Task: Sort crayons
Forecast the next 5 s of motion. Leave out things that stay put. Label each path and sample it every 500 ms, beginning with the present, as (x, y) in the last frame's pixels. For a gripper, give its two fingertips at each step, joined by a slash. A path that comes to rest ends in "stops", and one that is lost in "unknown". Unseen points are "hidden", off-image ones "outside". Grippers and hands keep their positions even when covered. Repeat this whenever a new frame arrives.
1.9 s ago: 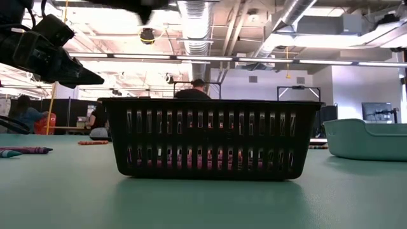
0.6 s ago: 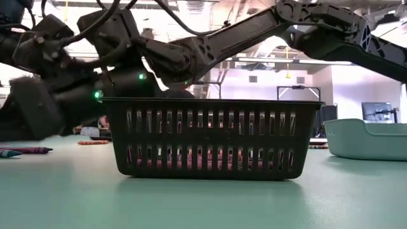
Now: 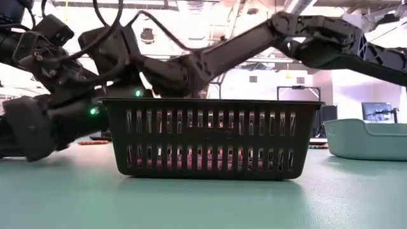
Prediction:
orange crayon: hidden hidden hidden hidden hidden (56, 105) (159, 107) (207, 154) stops
robot's right gripper: outside outside outside outside outside (80, 71)/(80, 71) (199, 56)/(199, 56) (238, 73)/(238, 73) (266, 48)/(266, 48) (228, 92)/(228, 92) (202, 112)/(216, 123)

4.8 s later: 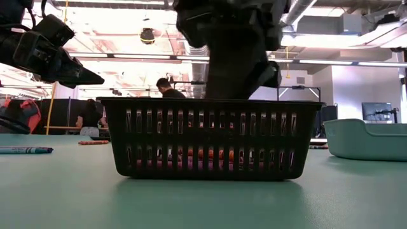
black slotted basket: (211, 139) (206, 138) (201, 137) (198, 137) (201, 137) stops
orange crayon: (207, 154) (206, 155) (205, 155) (204, 148) (201, 109) (198, 78) hidden hidden hidden hidden hidden
robot's left gripper: (102, 82)/(99, 81) (102, 82)/(99, 81) (102, 82)/(99, 81) (102, 82)/(99, 81) (102, 82)/(99, 81) (102, 82)/(99, 81) (102, 82)/(99, 81) (102, 82)/(99, 81) (102, 82)/(99, 81) (102, 82)/(99, 81) (106, 75)/(106, 70)
robot's right gripper: (213, 115)/(219, 120) (204, 137)/(220, 145) (198, 162)/(210, 164) (198, 161)/(202, 162) (185, 62)/(186, 63) (197, 93)/(198, 93) (215, 125)/(216, 124) (229, 97)/(232, 98) (263, 85)/(261, 89) (266, 62)/(259, 70) (268, 48)/(258, 54)

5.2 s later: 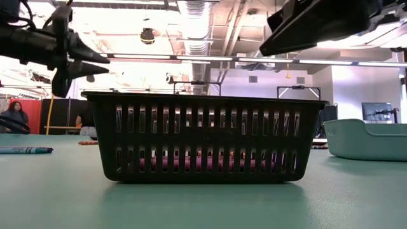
robot's left gripper: (109, 68)/(110, 62) (122, 63)/(123, 60) (102, 61)/(103, 58) (27, 98)/(26, 95) outside outside outside outside outside outside outside
robot's right gripper: (279, 44)/(266, 50) (246, 50)/(238, 52) (263, 94)/(255, 93) (271, 87)/(261, 87) stops

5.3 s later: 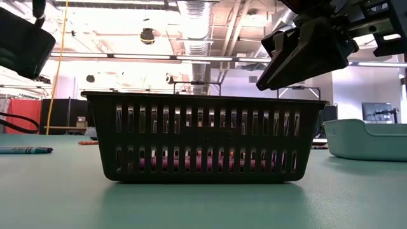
black slotted basket: (204, 137) (216, 138) stops
pink crayon: hidden (9, 129) (74, 109) (139, 88) (203, 67) (205, 99) (207, 131) (209, 156) stops
robot's left gripper: outside (26, 133)/(26, 133) (173, 28)/(174, 25) (210, 57)/(211, 54) (216, 46)/(217, 37) (208, 34)/(208, 19) (178, 6)/outside (150, 12)/(147, 7) (148, 21)/(145, 18) (135, 17)/(132, 10) (138, 16)/(134, 9)
robot's right gripper: (270, 86)/(260, 86) (270, 85)/(260, 86) (270, 86)/(260, 86) (278, 94)/(267, 94) (276, 93)/(266, 93) (290, 93)/(279, 93) (285, 30)/(279, 35) (274, 69)/(274, 71) (291, 104)/(294, 105) (299, 138)/(302, 138) (296, 142)/(300, 141)

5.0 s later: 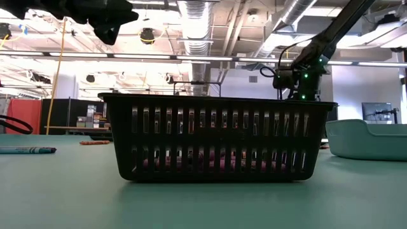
teal crayon: hidden hidden hidden hidden hidden hidden hidden (339, 87) (378, 114) hidden hidden
robot's left gripper: (138, 16)/(134, 9) (137, 17)/(133, 10) (137, 18)/(133, 12) (136, 22)/(132, 16) (136, 22)/(132, 16) (136, 24)/(132, 18) (139, 39)/(135, 34) (139, 38)/(135, 31) (142, 31)/(138, 24) (136, 70)/(135, 66) (104, 59)/(101, 50)
robot's right gripper: (296, 142)/(300, 141) (297, 151)/(299, 150) (294, 140)/(297, 140) (296, 149)/(298, 148) (295, 150)/(296, 149) (287, 141)/(287, 141) (287, 98)/(287, 98) (347, 83)/(346, 83) (380, 119)/(379, 118) (388, 120)/(384, 119) (379, 85)/(375, 87)

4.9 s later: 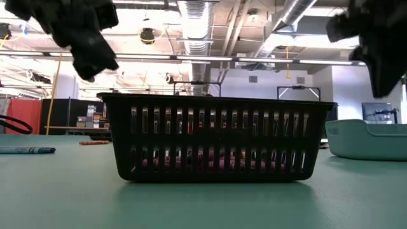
orange crayon: hidden hidden hidden hidden hidden hidden hidden hidden hidden (366, 104) (320, 108)
robot's left gripper: (117, 66)/(114, 59) (61, 47)/(55, 39) (113, 51)/(107, 47) (111, 51)/(106, 46) (111, 51)/(106, 46) (111, 52)/(105, 47) (111, 52)/(105, 47) (111, 52)/(105, 47) (111, 52)/(105, 47) (111, 52)/(105, 47) (117, 48)/(112, 44)
robot's right gripper: (385, 96)/(381, 97) outside outside outside outside outside outside outside (395, 94)/(395, 94) (337, 103)/(337, 103) (244, 88)/(243, 88)

